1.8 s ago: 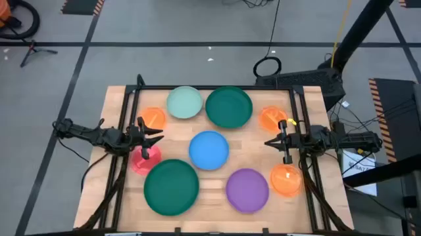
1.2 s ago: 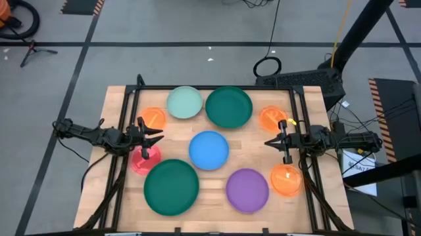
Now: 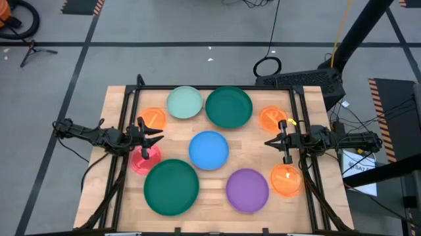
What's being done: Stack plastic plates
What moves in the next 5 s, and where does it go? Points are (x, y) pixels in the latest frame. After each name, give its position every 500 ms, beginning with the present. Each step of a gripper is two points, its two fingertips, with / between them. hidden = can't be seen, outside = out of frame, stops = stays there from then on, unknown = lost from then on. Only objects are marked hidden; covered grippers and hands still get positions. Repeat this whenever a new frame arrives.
robot's left gripper: (163, 132)/(164, 137) (163, 132)/(164, 137) (163, 132)/(164, 137) (163, 132)/(164, 136) (159, 126)/(159, 130) (155, 116)/(156, 121) (149, 106)/(151, 110) (152, 109)/(154, 114) stops
robot's right gripper: (264, 145)/(264, 144) (264, 145)/(264, 144) (264, 145)/(264, 144) (264, 145)/(264, 144) (265, 141)/(265, 140) (265, 120)/(265, 120) (249, 119)/(249, 119) (228, 122)/(229, 122) (201, 130)/(201, 129) (184, 136)/(184, 135) (186, 142)/(186, 142)

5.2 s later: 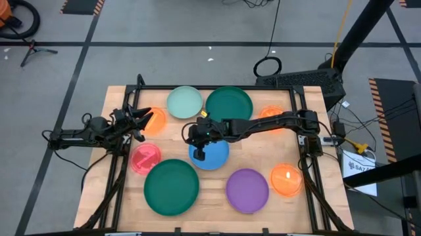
robot's left gripper: (151, 108)/(153, 113) (151, 108)/(153, 113) (151, 108)/(153, 113) (151, 108)/(153, 113) (151, 108)/(153, 112) (151, 108)/(153, 112) (145, 103)/(147, 108) stops
robot's right gripper: (185, 142)/(185, 141) (185, 141)/(185, 141) (181, 150)/(181, 149) (173, 153)/(173, 153) (190, 163)/(190, 162) (197, 186)/(202, 184) (197, 191)/(204, 189) (196, 186)/(202, 184) (196, 185)/(202, 183) (196, 185)/(198, 184) (193, 183)/(193, 183)

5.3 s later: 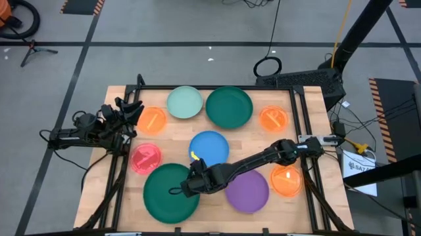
large dark green plate: (171, 193) (204, 170) (213, 132) (222, 104) (229, 101) (231, 98) (229, 105) stops
robot's left gripper: (143, 102)/(144, 106) (144, 103)/(146, 107) (150, 109)/(152, 113) (151, 110)/(152, 114) (149, 108)/(150, 112) (152, 112)/(153, 115) stops
robot's right gripper: (196, 178)/(196, 178) (226, 145)/(226, 145) (234, 90)/(234, 90) (237, 86)/(238, 86) (247, 90)/(247, 90) (249, 88)/(249, 88) (247, 91)/(249, 91) (242, 94)/(246, 93) (231, 103)/(235, 101) (224, 130)/(229, 128) (224, 143)/(229, 142)

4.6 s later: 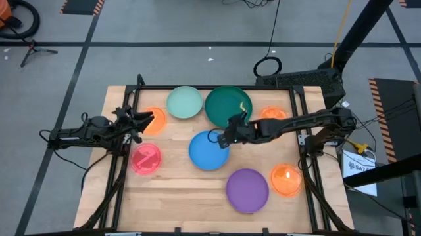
blue plate: (209, 150) (209, 150) (209, 150) (208, 151) (204, 154) (196, 155) (199, 139) (214, 117) (219, 112) (225, 106) (229, 102)
robot's left gripper: (153, 113)/(155, 117) (152, 111)/(153, 115) (149, 108)/(151, 112) (148, 106)/(149, 110) (145, 103)/(147, 108) stops
robot's right gripper: (223, 135)/(228, 133) (226, 144)/(230, 142) (224, 145)/(228, 143) (223, 146)/(227, 144) (221, 145)/(221, 145) (209, 142)/(209, 142) (210, 125)/(210, 125) (229, 103)/(229, 103) (240, 96)/(240, 96) (244, 97)/(244, 97) (243, 97)/(245, 97)

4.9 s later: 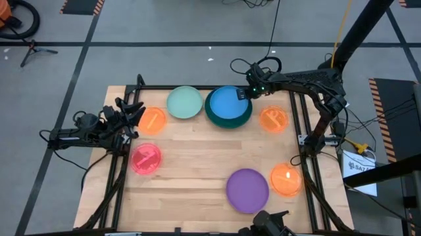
purple plate: (247, 191) (247, 191) (247, 191) (247, 191) (247, 191) (247, 191) (247, 191) (247, 191) (244, 191) (237, 192) (231, 193)
robot's right gripper: (243, 97)/(245, 97) (241, 97)/(244, 96) (232, 110)/(235, 109) (231, 140)/(232, 136) (227, 151)/(227, 147) (234, 166)/(235, 159) (239, 175)/(239, 167) (239, 174)/(239, 166) (240, 174)/(240, 167) (241, 174)/(241, 174) (233, 171)/(233, 171)

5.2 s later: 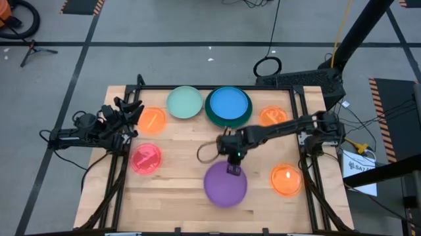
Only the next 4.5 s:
purple plate: (225, 184) (215, 144) (223, 113) (232, 101) (234, 101) (233, 102) (230, 103) (229, 103) (228, 103) (225, 104)
robot's right gripper: (229, 163)/(229, 163) (223, 130)/(223, 130) (239, 103)/(239, 103) (251, 93)/(251, 93) (251, 93)/(252, 93) (247, 96)/(251, 95) (223, 98)/(226, 95) (234, 100)/(234, 100) (232, 103)/(232, 103) (229, 102)/(229, 102)

